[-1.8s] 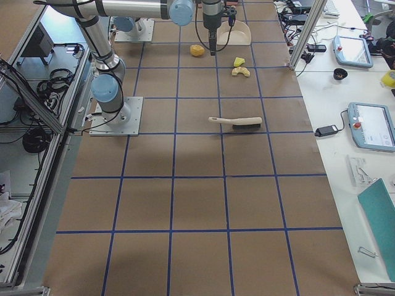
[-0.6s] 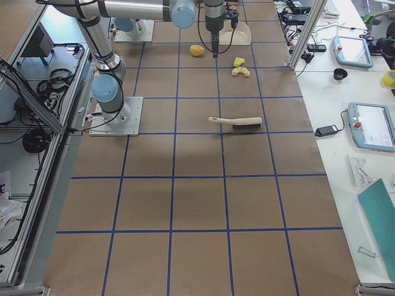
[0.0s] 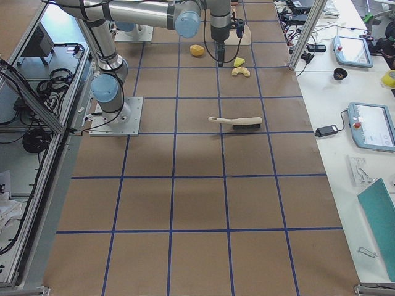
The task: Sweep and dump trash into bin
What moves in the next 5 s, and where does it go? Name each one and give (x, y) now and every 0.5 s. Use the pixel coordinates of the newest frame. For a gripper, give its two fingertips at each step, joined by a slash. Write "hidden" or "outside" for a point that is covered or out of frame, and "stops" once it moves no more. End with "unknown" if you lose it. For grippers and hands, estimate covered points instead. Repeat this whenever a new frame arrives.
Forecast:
robot's left gripper: outside outside outside outside outside/(236, 0) (228, 6)/(241, 5) (229, 12)/(242, 12) (229, 14)/(241, 15) (227, 16)/(238, 18) (229, 18)/(236, 18) (232, 18)/(236, 19)
robot's right gripper: (220, 54)/(221, 67) (225, 63)/(226, 75) (226, 75)/(228, 88) (226, 91)/(228, 104) (222, 103)/(223, 116) (223, 109)/(224, 123) (222, 111)/(223, 124) (220, 115)/(221, 127) (217, 117)/(218, 128) (218, 118)/(219, 128) (218, 121)/(218, 127)

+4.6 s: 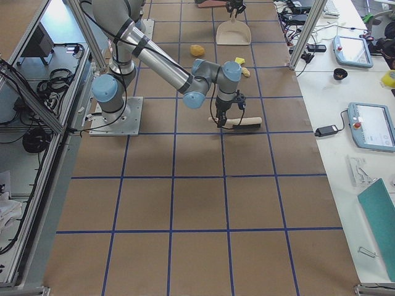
beige hand brush with black bristles: (238, 123) (240, 120) (241, 118) (242, 112) (241, 92) (236, 78) (229, 71) (230, 68) (232, 66) (232, 60) (232, 55)
beige dustpan: (233, 31) (236, 31) (239, 32) (241, 34) (239, 40) (237, 44) (235, 47) (236, 48) (237, 50) (238, 53) (238, 55)
robot's left gripper: (231, 18)/(235, 19) (232, 18)/(237, 18) (235, 16)/(239, 16) (235, 20)/(240, 19) (230, 25)/(235, 25) (229, 28)/(234, 29) (228, 30)/(233, 31) (229, 33)/(234, 33) (231, 32)/(235, 32) (230, 34)/(235, 34) (233, 38)/(238, 38)
robot's right gripper: (218, 119)/(219, 128) (218, 122)/(218, 127) (219, 120)/(220, 124) (221, 111)/(221, 115) (222, 88)/(222, 92) (215, 70)/(214, 74) (212, 66)/(211, 70) (217, 66)/(217, 69) (214, 64)/(214, 67) (213, 56)/(213, 59) (212, 48)/(212, 51)

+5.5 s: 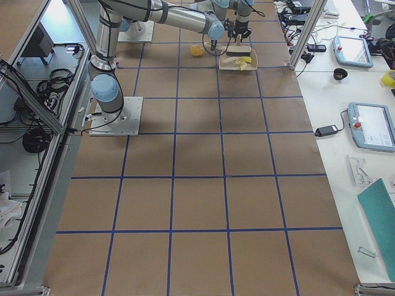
beige hand brush with black bristles: (232, 50) (228, 54) (223, 58) (210, 58) (198, 58) (191, 57) (188, 56) (184, 55) (181, 54) (184, 53) (189, 51)
beige dustpan: (238, 57) (241, 50) (244, 43) (234, 35) (224, 26) (216, 25) (211, 29) (206, 33) (201, 35) (200, 38) (200, 42)
yellow sponge piece: (245, 59) (248, 52) (250, 45) (240, 37) (231, 29) (223, 27) (218, 31) (212, 34) (207, 37) (206, 39) (206, 42)
small croissant: (240, 64) (243, 56) (245, 49) (235, 41) (226, 33) (219, 31) (214, 36) (209, 39) (204, 42) (206, 45) (207, 47)
robot's left gripper: (236, 42)/(241, 42) (238, 39)/(243, 39) (240, 30)/(245, 30) (233, 15)/(238, 16) (224, 7)/(228, 8) (214, 12)/(219, 13) (209, 15)/(213, 16) (206, 14)/(211, 15) (198, 20)/(202, 20) (196, 24)/(200, 25) (196, 27)/(201, 28)
robot's right gripper: (213, 47)/(212, 51) (209, 46)/(209, 49) (204, 54)/(204, 57) (189, 57)/(188, 60) (177, 54)/(176, 57) (172, 54)/(171, 57) (169, 53)/(169, 55) (165, 51)/(164, 54) (163, 50)/(162, 53) (167, 49)/(166, 52) (172, 47)/(171, 50)

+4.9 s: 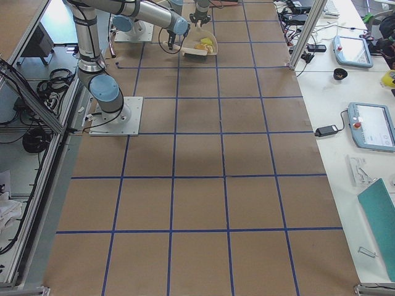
beige hand brush with black bristles: (188, 51) (190, 49) (190, 48) (189, 48) (195, 52) (206, 58) (216, 76) (226, 94) (236, 112) (238, 120) (239, 125)
beige dustpan: (200, 41) (200, 46) (200, 47) (200, 47) (205, 41) (213, 31) hidden hidden hidden hidden hidden
orange-brown round bun: (199, 48) (198, 46) (198, 45) (197, 46) (201, 41) (206, 34) hidden hidden hidden hidden hidden
yellow sponge piece: (206, 41) (207, 44) (207, 45) (207, 46) (211, 40) (218, 31) hidden hidden hidden hidden hidden
small croissant: (207, 47) hidden hidden hidden hidden (214, 35) hidden hidden hidden hidden hidden
robot's left gripper: (196, 27)/(201, 27) (198, 30)/(203, 30) (200, 32)/(205, 32) (201, 33)/(206, 34) (204, 31)/(208, 32) (212, 20)/(216, 21) (217, 5)/(221, 6) outside outside outside outside
robot's right gripper: (172, 47)/(171, 50) (174, 43)/(173, 46) (170, 44)/(170, 46) (168, 44)/(168, 47) (173, 48)/(172, 50) (187, 57)/(187, 59) (201, 73)/(201, 76) (209, 94)/(209, 98) (216, 112)/(216, 116) (218, 120)/(219, 124) (217, 125)/(218, 129)

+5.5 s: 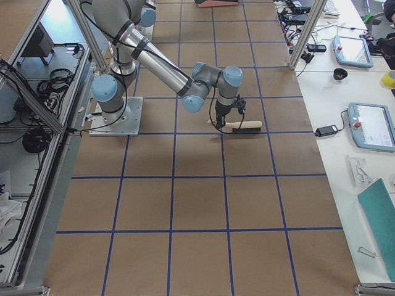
robot's right gripper: (217, 125)/(217, 129) (218, 125)/(218, 129) (220, 127)/(221, 131) (221, 127)/(221, 131) (222, 127)/(223, 131) (223, 126)/(223, 131) (223, 126)/(223, 132) (224, 121)/(226, 133) (227, 118)/(229, 131) (228, 108)/(229, 122) (233, 91)/(236, 105)

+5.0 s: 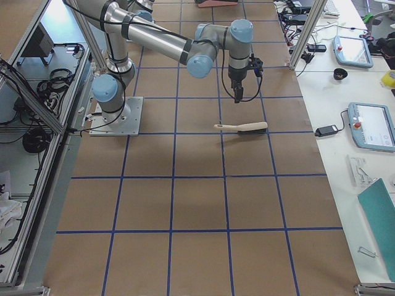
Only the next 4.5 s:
beige dustpan: hidden hidden hidden hidden hidden hidden hidden hidden (243, 1) (246, 11)
robot's left gripper: outside outside outside outside outside outside outside outside outside (237, 1)/(241, 1)
robot's right gripper: (234, 89)/(237, 103) (230, 72)/(234, 85) (224, 69)/(228, 82) (222, 63)/(224, 76) (214, 52)/(216, 66) (209, 42)/(211, 55) (207, 38)/(208, 51) (209, 44)/(210, 56) (212, 46)/(214, 57) (211, 46)/(213, 58)

